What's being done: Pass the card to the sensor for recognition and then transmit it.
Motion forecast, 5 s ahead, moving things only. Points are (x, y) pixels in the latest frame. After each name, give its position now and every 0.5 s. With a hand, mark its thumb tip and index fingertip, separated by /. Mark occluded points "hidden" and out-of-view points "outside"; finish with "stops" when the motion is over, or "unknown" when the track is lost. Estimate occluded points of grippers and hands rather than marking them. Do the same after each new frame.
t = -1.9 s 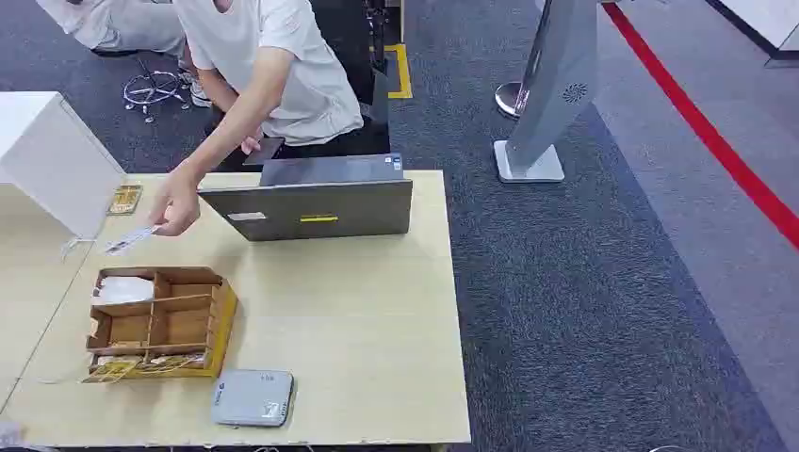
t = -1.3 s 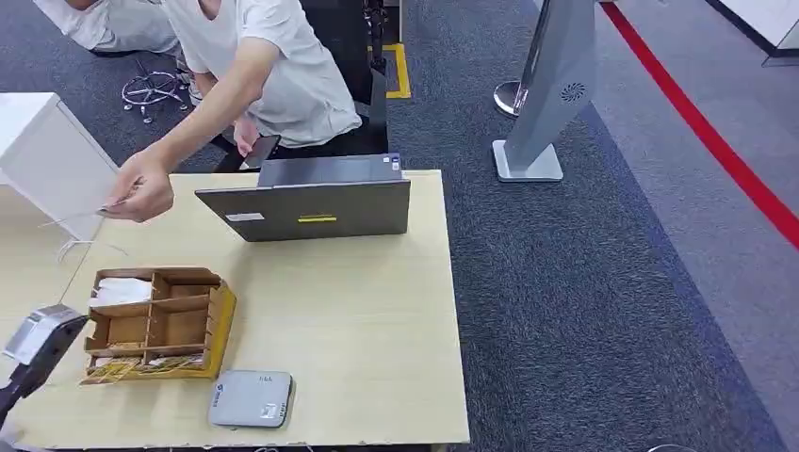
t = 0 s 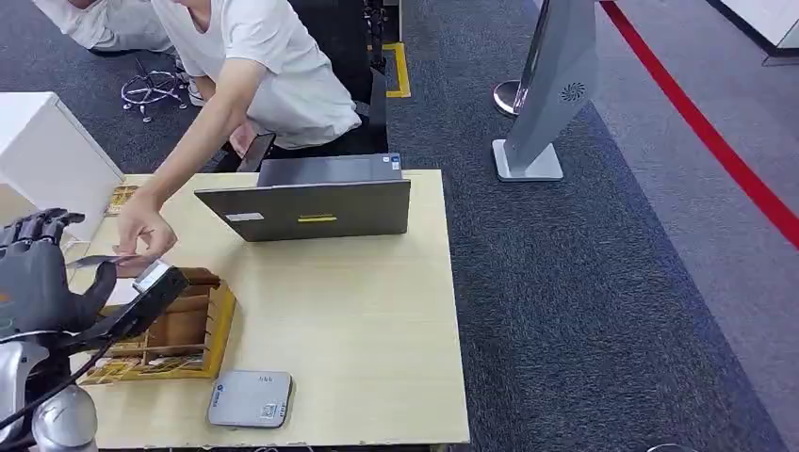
white ID card: (100, 261) (96, 255) (125, 257) (178, 304) (230, 350) (238, 364) (237, 381) (223, 348) (204, 302) (188, 254) (178, 204)
left robot hand: (107, 263)/(82, 217) (96, 251)/(95, 242) (126, 257)/(124, 245) (181, 303)/(180, 291) (236, 349)/(237, 337) (245, 362)/(247, 351) (248, 384)/(250, 371) (238, 349)/(239, 337) (224, 299)/(223, 289) (209, 250)/(206, 241) (185, 207)/(184, 197)
human hand on the right: (121, 252)/(120, 262) (115, 224)/(100, 237) (313, 137)/(321, 151) outside outside outside outside outside outside (223, 118)/(226, 142) (172, 165)/(196, 214)

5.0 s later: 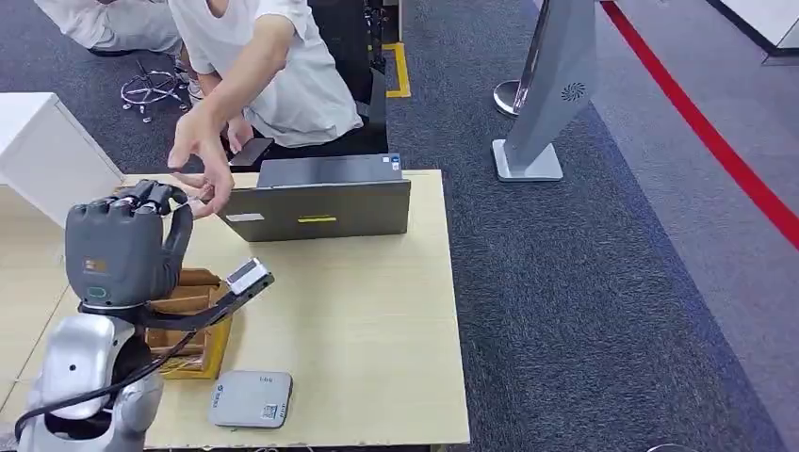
white ID card: (178, 204) (189, 186) (199, 165) (205, 165) (209, 180) (214, 195) stops
left robot hand: (185, 207)/(184, 197) (199, 204)/(198, 179) (219, 231)/(203, 166) (224, 279)/(201, 190) (216, 324)/(198, 237) (209, 370)/(195, 284) (167, 387)/(130, 304) (154, 395)/(112, 316) (173, 383)/(147, 306) (193, 381)/(178, 304) (201, 393)/(193, 317)
human hand on the right: (172, 165)/(196, 214) (185, 167)/(198, 187) (198, 156)/(198, 165) (228, 149)/(227, 158) (268, 152)/(274, 158) (309, 154)/(321, 158) (346, 159)/(353, 166) outside outside outside outside

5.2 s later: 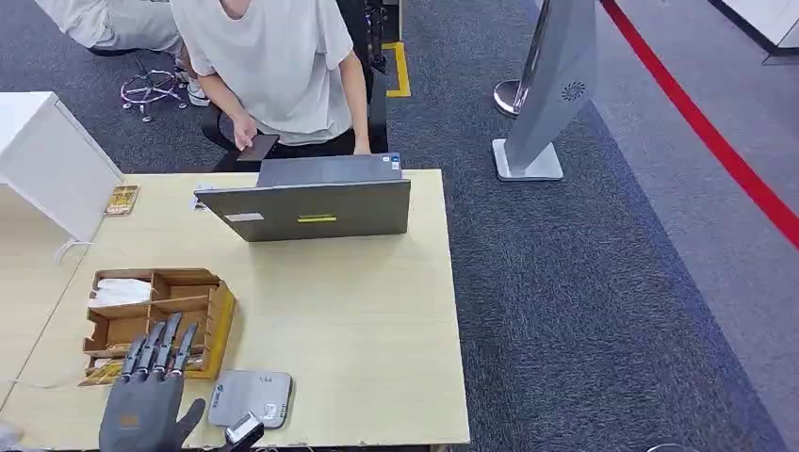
wooden compartment box: (160, 325) (160, 325) (160, 325) (160, 325) (160, 325) (160, 325) (160, 325) (160, 325) (156, 329) (147, 336) (147, 337)
card with yellow string: (172, 363) (172, 363) (172, 363) (172, 363) (172, 363) (172, 363) (172, 363) (172, 363) (171, 361) (166, 346) (150, 291)
left robot hand: (201, 401)/(195, 325) (193, 408)/(189, 333) (179, 409)/(176, 333) (163, 405)/(158, 328) (157, 402)/(151, 327) (158, 398)/(152, 322) (162, 386)/(154, 310) (174, 370)/(172, 342) (179, 364)/(180, 352) (176, 349)/(175, 337) (167, 292)/(168, 280)
human hand on the right: outside outside outside outside outside outside outside outside (326, 144)/(331, 153) (237, 109)/(236, 127) (180, 142)/(178, 175)
second person's hand: outside outside outside outside (168, 73)/(166, 83) (150, 78)/(147, 89) (150, 76)/(147, 87) (150, 75)/(147, 87) (155, 74)/(153, 86) stops

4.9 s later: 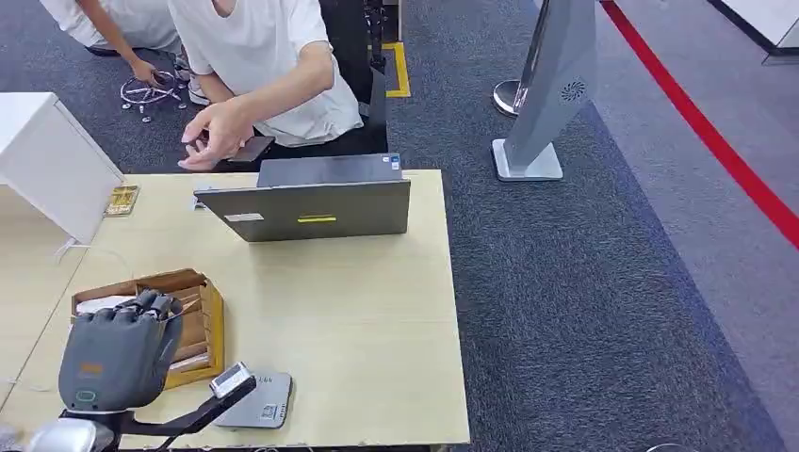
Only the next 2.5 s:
card with yellow string: (160, 316) (112, 194) (146, 159) (165, 140) (193, 163) (222, 186)
left robot hand: (176, 317)/(177, 306) (132, 190)/(131, 177) (154, 170)/(152, 146) (186, 192)/(164, 97) outside outside
human hand on the right: (184, 140)/(180, 164) (166, 151)/(171, 218) (152, 160)/(160, 169) (160, 134)/(159, 146) (218, 127)/(216, 142) (277, 121)/(273, 137)

